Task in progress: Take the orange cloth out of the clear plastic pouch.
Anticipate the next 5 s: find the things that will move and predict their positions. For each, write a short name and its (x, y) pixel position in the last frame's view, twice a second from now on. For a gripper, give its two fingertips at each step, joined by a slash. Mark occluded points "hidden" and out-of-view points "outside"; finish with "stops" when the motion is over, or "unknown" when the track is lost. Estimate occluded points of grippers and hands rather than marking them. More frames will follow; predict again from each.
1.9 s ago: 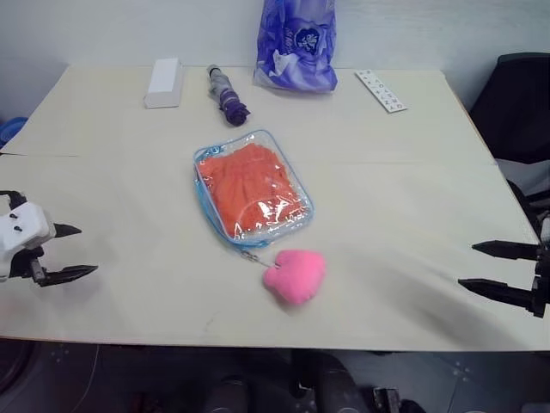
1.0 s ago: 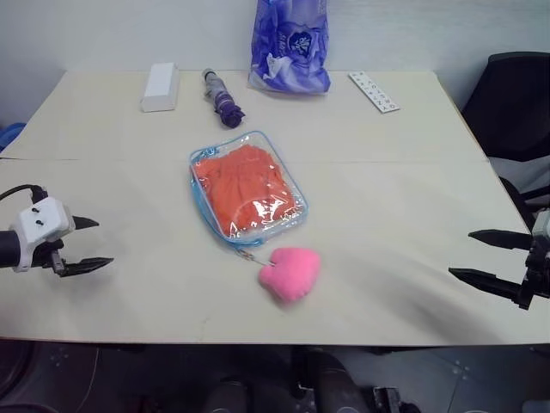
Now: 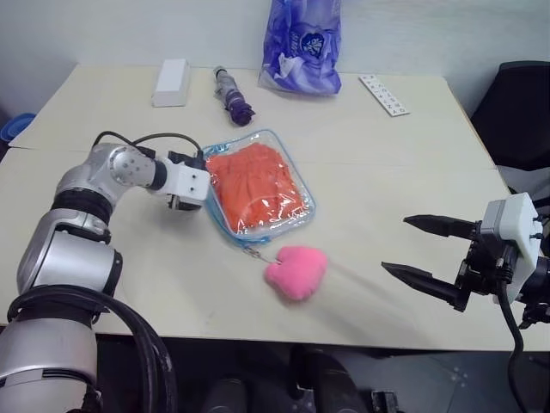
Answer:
clear plastic pouch with blue zipper: (256, 187) (263, 179) (269, 172) (282, 183) (287, 189) (286, 188) (273, 187) (253, 190) (244, 194) (240, 195) (235, 195)
orange cloth: (253, 187) (259, 179) (265, 172) (277, 182) (282, 188) (281, 187) (269, 185) (250, 189) (241, 193) (238, 195) (233, 195)
pink plush heart keychain: (295, 274) (296, 273) (298, 272) (299, 271) (299, 270) (299, 270) (296, 270) (295, 270) (295, 270) (295, 270) (272, 261)
left gripper: (215, 175)/(212, 199) (224, 176)/(223, 192) (234, 178)/(234, 185) (244, 190)/(242, 200) (242, 190)/(238, 203) (241, 190)/(238, 198) (233, 193)/(231, 198) (225, 203)/(226, 208) (213, 208)/(218, 221) (187, 232)/(192, 256) (182, 239)/(184, 267)
right gripper: (403, 219)/(381, 263) (400, 223)/(378, 268) (396, 227)/(375, 274) (382, 231)/(361, 276) (377, 232)/(355, 277) (380, 234)/(357, 278) (373, 236)/(351, 282) (358, 234)/(338, 281) (356, 233)/(337, 278) (338, 245)/(324, 283) (295, 252)/(288, 269)

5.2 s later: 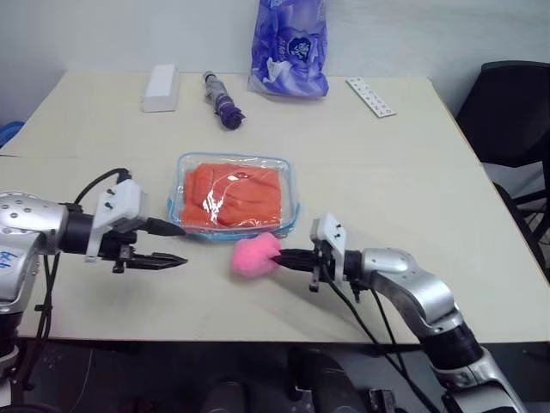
clear plastic pouch with blue zipper: (234, 195) (237, 190) (237, 190) (236, 190) (231, 188) (233, 186) (265, 189) (265, 198) (269, 198) (274, 197) (279, 198)
orange cloth: (232, 195) (235, 189) (235, 189) (233, 189) (229, 187) (230, 186) (262, 190) (262, 198) (266, 200) (271, 199) (275, 200)
pink plush heart keychain: (256, 256) (257, 256) (258, 258) (257, 257) (256, 257) (259, 257) (187, 244) (158, 244) (165, 239) (166, 236) (169, 234)
left gripper: (187, 232)/(188, 261) (223, 241)/(224, 268) (246, 252)/(245, 275) (241, 256)/(244, 266) (240, 256)/(243, 266) (243, 256)/(247, 265) (168, 241)/(169, 248) (142, 244)/(147, 252) (166, 205)/(169, 232) (212, 198)/(212, 223) (239, 210)/(238, 231)
right gripper: (277, 251)/(271, 258) (294, 244)/(285, 260) (309, 228)/(300, 254) (294, 199)/(291, 223) (286, 207)/(287, 216) (283, 207)/(285, 213) (315, 214)/(319, 219) (315, 225)/(319, 231) (330, 230)/(324, 261) (339, 241)/(328, 279) (333, 248)/(324, 278)

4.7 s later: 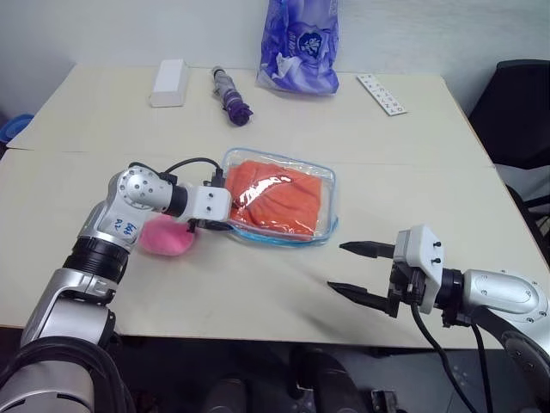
clear plastic pouch with blue zipper: (277, 197) (280, 199) (283, 201) (286, 202) (286, 202) (290, 194) (292, 196) (294, 197) (296, 197) (306, 195) (321, 193)
orange cloth: (273, 199) (276, 200) (279, 201) (281, 202) (281, 202) (289, 195) (289, 198) (290, 199) (291, 199) (296, 214) (304, 240)
pink plush heart keychain: (167, 235) (170, 234) (174, 232) (177, 231) (177, 231) (179, 230) (179, 231) (182, 231) (186, 231) (192, 229) (201, 226)
left gripper: (235, 206)/(235, 228) (241, 212)/(240, 233) (246, 217)/(246, 238) (250, 222)/(250, 243) (250, 225)/(253, 233) (262, 193)/(264, 198) (265, 203)/(268, 208) (270, 203)/(273, 208) (273, 200)/(277, 205) (279, 195)/(282, 200) (287, 188)/(289, 192)
right gripper: (339, 245)/(327, 282) (330, 250)/(322, 276) (321, 255)/(317, 269) (315, 261)/(314, 266) (316, 262)/(315, 267) (314, 246)/(313, 250) (305, 223)/(300, 239) (295, 213)/(288, 234) (286, 216)/(281, 229) (289, 234)/(288, 241) (299, 259)/(300, 267)

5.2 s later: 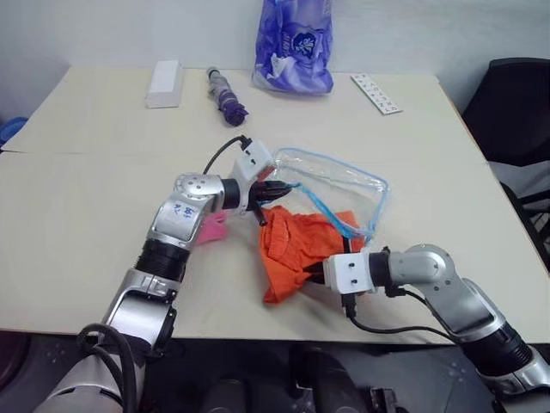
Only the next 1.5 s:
clear plastic pouch with blue zipper: (327, 192) (313, 197) (292, 204) (278, 217)
orange cloth: (308, 250) (334, 238) (370, 225) (400, 213)
pink plush heart keychain: (205, 225) (213, 238) (214, 258) (210, 283)
left gripper: (290, 185)/(292, 189) (283, 202)/(285, 206) (261, 223)/(263, 228) (242, 246)/(244, 251)
right gripper: (302, 269)/(305, 278) (333, 256)/(334, 264) (377, 242)/(375, 250) (407, 231)/(402, 238)

